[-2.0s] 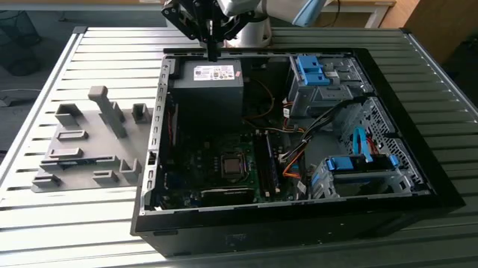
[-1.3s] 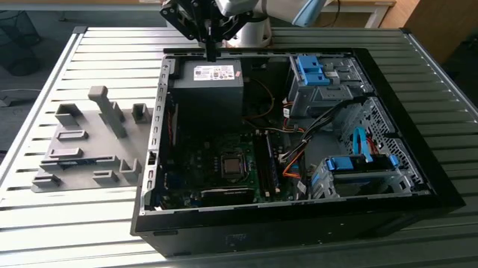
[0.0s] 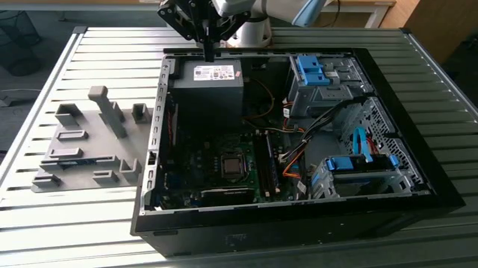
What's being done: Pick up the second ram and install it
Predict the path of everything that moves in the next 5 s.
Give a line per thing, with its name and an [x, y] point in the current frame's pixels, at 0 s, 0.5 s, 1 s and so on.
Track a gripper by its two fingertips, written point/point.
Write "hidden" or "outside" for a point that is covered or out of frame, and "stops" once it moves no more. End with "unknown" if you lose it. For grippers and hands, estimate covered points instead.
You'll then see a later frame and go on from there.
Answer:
gripper: [211, 62]/[211, 62] [210, 63]/[210, 63] [210, 63]/[209, 63] [209, 63]/[208, 63] [208, 63]/[208, 63] [207, 63]/[207, 63] [206, 63]/[206, 63] [206, 63]/[205, 63] [204, 63]/[204, 63] stops

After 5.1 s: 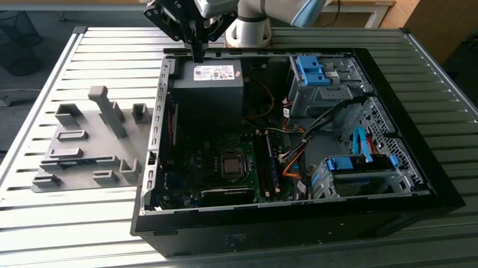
gripper: [200, 63]/[200, 63] [199, 63]/[198, 63] [197, 64]/[197, 64] [195, 64]/[195, 64] [194, 64]/[193, 64] [192, 64]/[192, 64] stops

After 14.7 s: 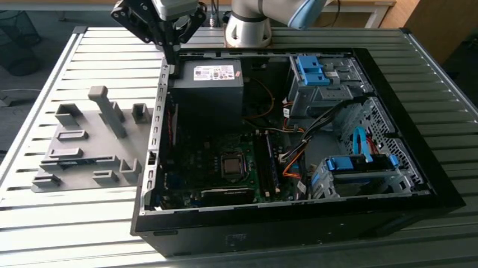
gripper: [175, 65]/[175, 65] [174, 65]/[174, 65] [174, 65]/[173, 65] [173, 65]/[173, 65] [172, 65]/[172, 65] [172, 66]/[171, 66] [171, 66]/[171, 66] [170, 66]/[170, 66] [170, 66]/[169, 66] [169, 66]/[168, 66] [165, 66]/[164, 66]

